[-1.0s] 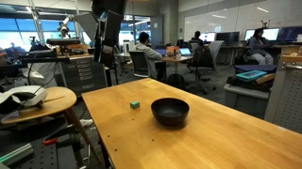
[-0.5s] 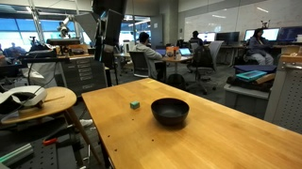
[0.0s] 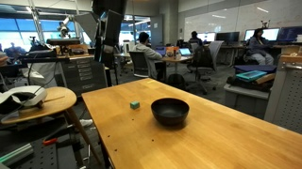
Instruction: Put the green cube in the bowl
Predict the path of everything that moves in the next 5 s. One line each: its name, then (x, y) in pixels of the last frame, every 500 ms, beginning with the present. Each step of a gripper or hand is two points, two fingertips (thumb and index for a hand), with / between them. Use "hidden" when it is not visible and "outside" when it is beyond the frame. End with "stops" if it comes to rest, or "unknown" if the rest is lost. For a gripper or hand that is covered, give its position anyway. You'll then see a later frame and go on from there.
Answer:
green cube: (135, 105) (135, 105) (135, 105) (135, 105) (135, 105) (135, 105) (135, 105) (135, 105) (135, 105) (134, 105) (138, 95)
human hand: (4, 57)/(8, 59) (7, 55)/(12, 57) (12, 56)/(16, 58) (13, 59)/(18, 61) (10, 69)/(17, 70) (17, 70)/(22, 73) (14, 72)/(19, 74) (11, 74)/(16, 76) (10, 74)/(15, 75) (11, 71)/(17, 73) (18, 70)/(23, 72)
gripper: (105, 63)/(98, 62) (115, 64)/(107, 62) (121, 68)/(111, 66) (127, 75)/(115, 73) (134, 80)/(123, 77) (137, 89)/(128, 85) (140, 99)/(132, 93) (142, 107)/(133, 101) (139, 109)/(133, 105) (137, 107)/(133, 104) (140, 99)/(136, 96)

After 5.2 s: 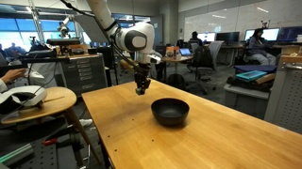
green cube: (140, 91) (152, 84) (159, 90) (165, 96) (171, 102) (174, 108) (175, 112) (175, 115) stops
human hand: (21, 69)/(26, 71) (29, 73)/(33, 76) outside outside outside outside outside outside (23, 84)/(29, 85) outside outside
gripper: (143, 94)/(139, 91) (155, 87)/(152, 84) (166, 90)/(163, 86) (170, 98)/(167, 95) (173, 106)/(171, 102) (178, 113)/(175, 108) (178, 117)/(175, 112) (179, 116)/(174, 106) (179, 112)/(174, 102) (168, 106)/(163, 97) (151, 104)/(146, 94)

